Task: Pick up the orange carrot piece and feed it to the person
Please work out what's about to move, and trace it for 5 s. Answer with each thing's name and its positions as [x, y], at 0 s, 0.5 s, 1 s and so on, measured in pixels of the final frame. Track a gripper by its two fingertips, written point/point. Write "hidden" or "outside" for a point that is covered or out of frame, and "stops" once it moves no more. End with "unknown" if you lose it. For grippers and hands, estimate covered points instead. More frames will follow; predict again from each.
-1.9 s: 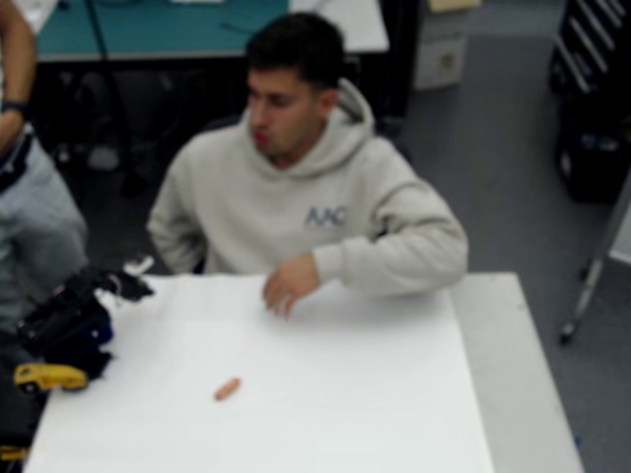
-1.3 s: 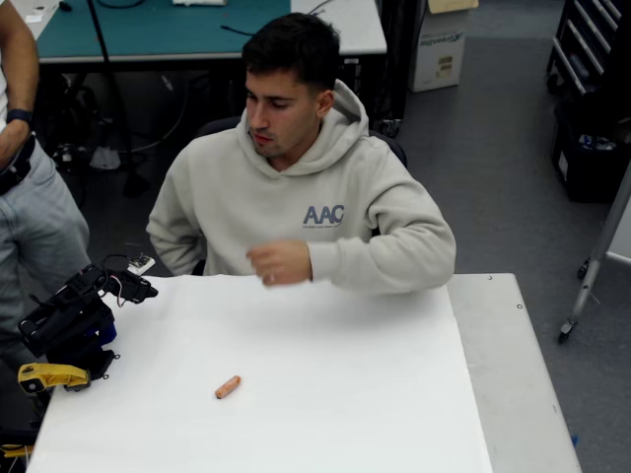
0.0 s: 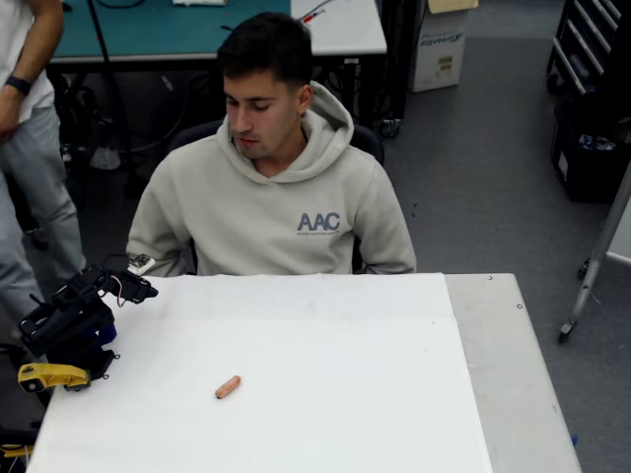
gripper: [162, 289]/[162, 289] [162, 289]/[162, 289] [160, 288]/[160, 288] [162, 289]/[162, 289] [169, 288]/[169, 288] [188, 292]/[188, 292] [203, 315]/[203, 315] [215, 342]/[215, 342] [221, 370]/[221, 370] [227, 379]/[227, 379] [228, 378]/[228, 378]

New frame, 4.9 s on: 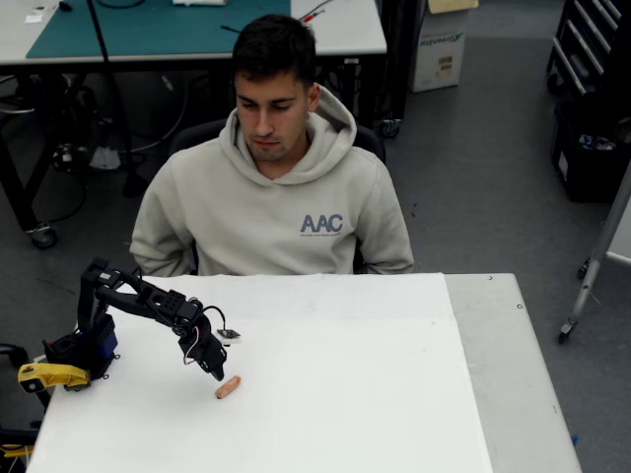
orange carrot piece: [228, 387] [228, 387] [228, 387] [228, 387] [227, 386] [226, 384] [234, 378] [264, 322] [273, 269] [272, 221] [272, 172]
gripper: [228, 379]/[228, 379] [227, 381]/[230, 389] [228, 380]/[233, 391] [225, 387]/[231, 399] [226, 388]/[228, 393] [226, 388]/[228, 392] [233, 384]/[235, 389] [270, 328]/[273, 330] [290, 269]/[293, 270] [289, 213]/[291, 212] [278, 175]/[278, 172]

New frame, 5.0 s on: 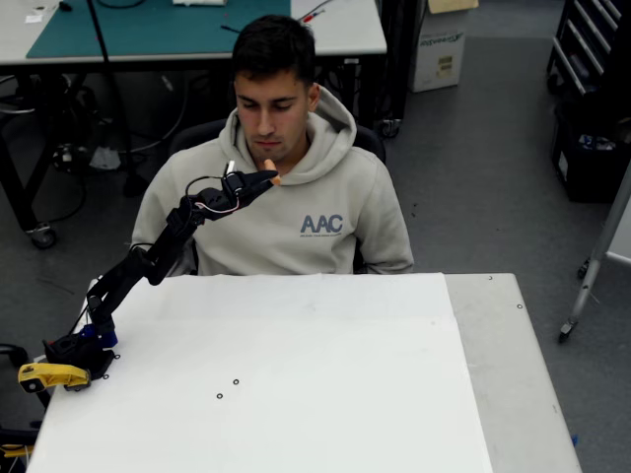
orange carrot piece: [272, 172] [273, 166] [273, 161] [272, 160] stops
gripper: [278, 175]/[278, 172] [283, 168]/[283, 166] [279, 162]/[279, 160] [276, 159]/[275, 156] [275, 159]/[274, 156] [274, 157]/[273, 154] [274, 157]/[272, 151] [275, 158]/[272, 149] [288, 171]/[285, 162] [288, 173]/[288, 173] [287, 173]/[287, 173]

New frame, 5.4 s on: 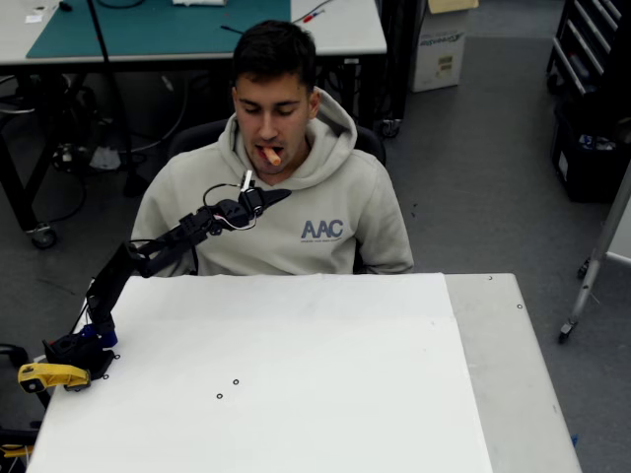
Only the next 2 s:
gripper: [291, 186]/[291, 186] [273, 194]/[273, 194] [245, 225]/[245, 225] [202, 262]/[202, 262] [183, 275]/[183, 275]

